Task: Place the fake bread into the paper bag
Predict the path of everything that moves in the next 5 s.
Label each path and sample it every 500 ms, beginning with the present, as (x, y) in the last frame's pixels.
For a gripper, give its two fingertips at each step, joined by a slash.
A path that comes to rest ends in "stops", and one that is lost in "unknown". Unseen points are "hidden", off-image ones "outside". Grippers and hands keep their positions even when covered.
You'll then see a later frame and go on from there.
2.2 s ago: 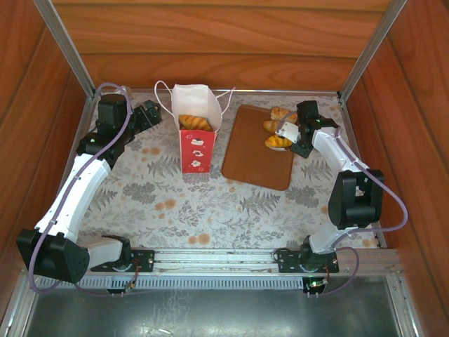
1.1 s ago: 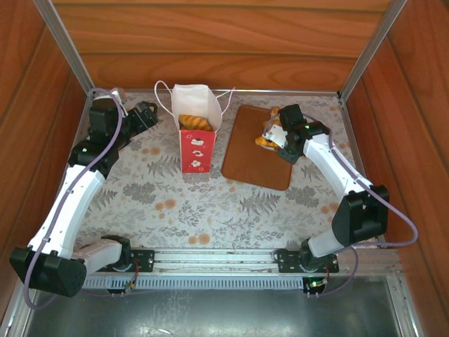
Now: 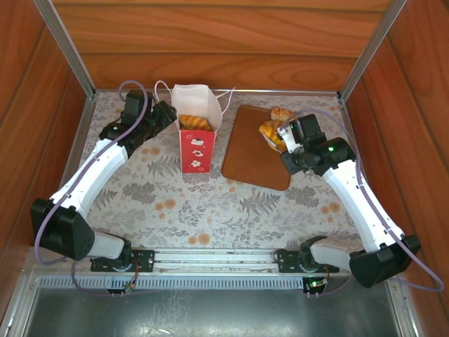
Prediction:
yellow striped croissant: (272, 137) (271, 136) (269, 133) (264, 126) (255, 118) (228, 110) (201, 101) (196, 98) (196, 103) hidden hidden
metal tongs with white tips: (285, 150) (285, 149) (283, 146) (281, 141) (272, 135) (246, 127) (218, 118) (209, 114) (208, 119) (210, 117) (231, 102)
robot's left gripper: (162, 119)/(175, 109) (168, 112)/(174, 108) (172, 109)/(172, 109) stops
robot's right gripper: (288, 160)/(296, 155) (287, 160)/(296, 155) (287, 160)/(296, 155) (284, 154)/(293, 150) (281, 150)/(291, 147) (252, 139)/(262, 135) (219, 123)/(229, 119) (212, 120)/(221, 116) (212, 128)/(225, 122) (212, 127)/(226, 121) (226, 112)/(240, 106)

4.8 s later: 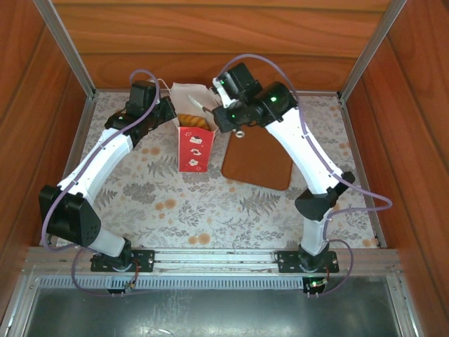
metal tongs with white tips: (215, 112) (255, 87) (286, 115) (297, 137) (295, 140) (293, 137) (292, 138) (292, 137) (290, 139) (286, 141) (284, 147)
robot's left gripper: (172, 106)/(172, 106) (170, 106)/(175, 104) (155, 104)/(168, 97) (145, 113)/(159, 104) (143, 114)/(159, 104) (141, 114)/(157, 103) (141, 115)/(157, 104) (141, 115)/(157, 104) (134, 112)/(151, 100) (144, 117)/(160, 106) (158, 124)/(174, 113)
robot's right gripper: (217, 120)/(232, 115) (251, 97)/(267, 93) (291, 118)/(306, 115) (298, 155)/(310, 148) (303, 149)/(314, 140) (299, 146)/(309, 137) (298, 148)/(307, 140) (299, 146)/(306, 139) (297, 145)/(302, 139) (293, 149)/(300, 144) (286, 159)/(294, 156)

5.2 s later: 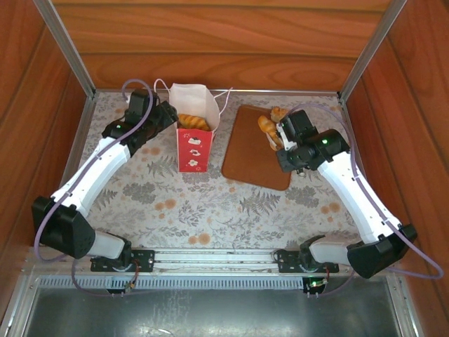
long golden bread roll: (270, 132) (269, 128) (264, 124) (252, 119) (230, 114) (211, 107) (194, 99) (193, 109) (190, 121) stops
metal tongs with white tips: (283, 149) (285, 148) (281, 145) (273, 143) (256, 139) (235, 130) (214, 119) (212, 122) (211, 121) (215, 113) (250, 100)
robot's left gripper: (160, 119)/(175, 110) (168, 111)/(174, 107) (172, 109)/(172, 109) (172, 109)/(172, 109) (172, 109)/(172, 109) (172, 109)/(172, 109) (171, 108)/(171, 108) (170, 109)/(170, 109) (170, 109)/(170, 109) (169, 110)/(169, 110) (164, 112)/(169, 110)
robot's right gripper: (285, 160)/(293, 158) (287, 157)/(295, 155) (283, 157)/(291, 154) (281, 155)/(289, 152) (267, 152)/(274, 148) (235, 134)/(243, 131) (217, 126)/(224, 123) (216, 132)/(226, 127) (215, 133)/(227, 127) (216, 124)/(227, 118) (242, 107)/(254, 101)

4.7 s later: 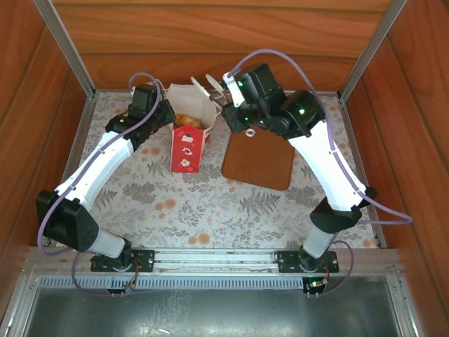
metal tongs with white tips: (221, 104) (276, 97) (299, 120) (300, 124) (297, 121) stops
robot's left gripper: (168, 110)/(168, 110) (160, 113)/(169, 109) (145, 110)/(164, 102) (134, 113)/(154, 105) (131, 113)/(154, 105) stops
robot's right gripper: (224, 114)/(235, 108) (275, 108)/(288, 104) (300, 139)/(311, 136) (303, 140)/(312, 136) (306, 131)/(314, 125) (305, 131)/(314, 122) (304, 129)/(314, 119) (303, 130)/(313, 121) (301, 132)/(311, 123) (300, 132)/(308, 125) (300, 131)/(307, 125)

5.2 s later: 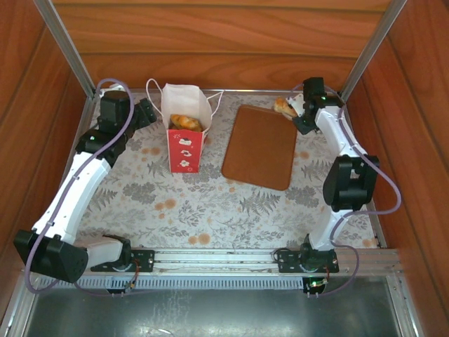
flaky toasted bread: (286, 107) (275, 113) (273, 120) (268, 116) (257, 107) (219, 95) (193, 91) (188, 102) (187, 115) (186, 120) (184, 122)
metal tongs with white tips: (298, 119) (287, 129) (284, 137) (281, 135) (273, 129) (241, 119) (213, 112) (205, 117) (203, 125) (214, 116) (227, 103)
robot's left gripper: (127, 112)/(149, 104) (127, 113)/(149, 103) (148, 116)/(166, 107) (159, 112)/(165, 109) (162, 110)/(162, 110) stops
robot's right gripper: (303, 127)/(311, 122) (291, 135)/(300, 131) (286, 147)/(294, 145) (284, 152)/(293, 150) (278, 145)/(286, 143) (252, 132)/(260, 129) (216, 123)/(223, 120) (208, 130)/(216, 127) (207, 135)/(220, 130) (208, 133)/(221, 128) (221, 116)/(235, 110)

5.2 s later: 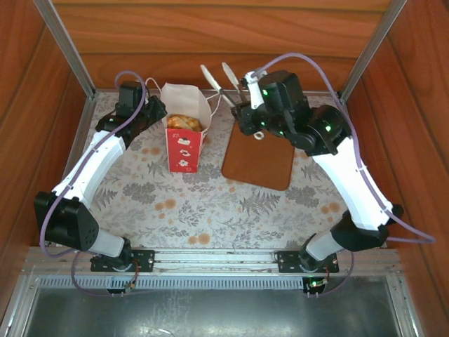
metal tongs with white tips: (233, 98) (265, 128) (272, 149) (264, 164) (262, 168) stops
robot's left gripper: (160, 107)/(164, 105) (145, 107)/(162, 96) (123, 109)/(143, 97) (96, 119)/(118, 105) (84, 124)/(108, 109) (78, 125)/(103, 110) (79, 144)/(104, 125) (77, 155)/(99, 135) (88, 159)/(113, 146) (103, 156)/(128, 149) (112, 157)/(136, 153)
robot's right gripper: (234, 110)/(248, 105) (269, 131)/(284, 128) (270, 164)/(283, 164) (258, 170)/(269, 169) (255, 179)/(272, 179) (252, 181)/(274, 182) (270, 157)/(296, 162) (304, 154)/(331, 162) (304, 160)/(329, 168) (291, 148)/(316, 151) (288, 147)/(311, 149)

